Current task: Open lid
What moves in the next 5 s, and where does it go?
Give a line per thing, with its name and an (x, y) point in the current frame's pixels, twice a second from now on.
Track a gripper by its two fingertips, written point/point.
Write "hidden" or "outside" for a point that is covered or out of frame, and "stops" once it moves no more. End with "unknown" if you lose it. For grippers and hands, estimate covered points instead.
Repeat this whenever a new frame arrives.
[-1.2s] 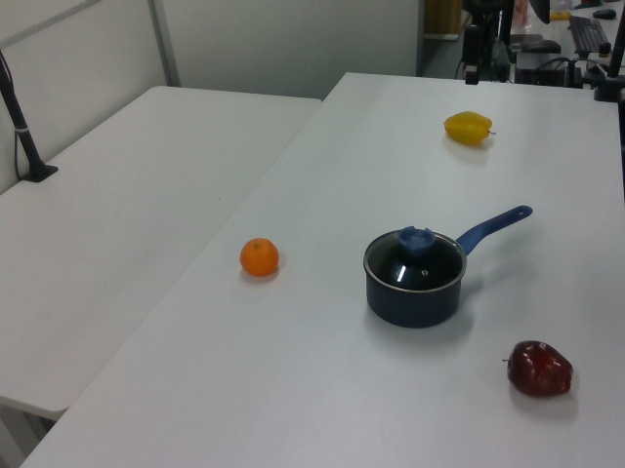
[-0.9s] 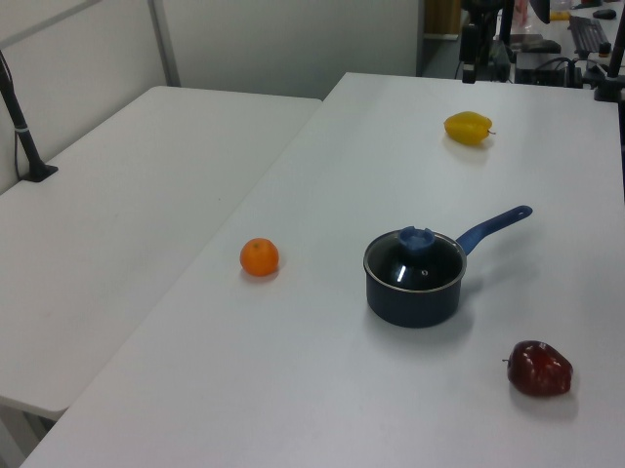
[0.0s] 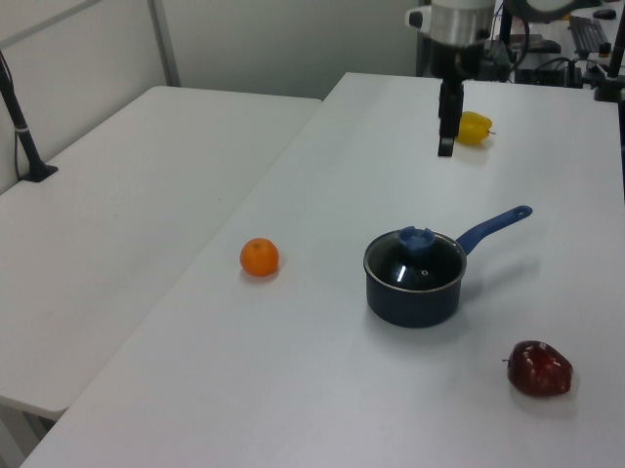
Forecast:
glass lid with blue knob: (415, 258) (415, 258) (415, 258) (415, 258) (413, 253) (413, 237) (423, 195) (435, 158) (439, 194) (439, 203) (439, 204)
black robot gripper: (444, 155)/(452, 136) (423, 215)/(430, 193) (421, 248)/(427, 224) (419, 250)/(423, 232) (418, 245)/(422, 229) (416, 229)/(421, 214) (423, 188)/(430, 175) (432, 151)/(442, 141) (436, 188)/(445, 178) (436, 198)/(445, 188) (435, 195)/(448, 184)

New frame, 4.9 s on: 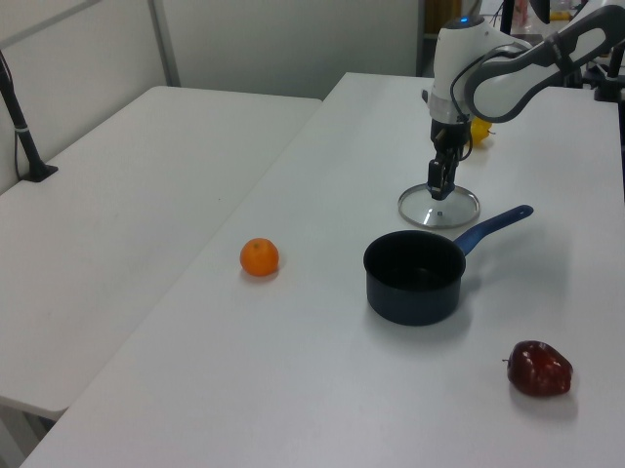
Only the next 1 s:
black robot gripper: (436, 199)/(447, 188) (431, 178)/(450, 167) (439, 145)/(454, 124)

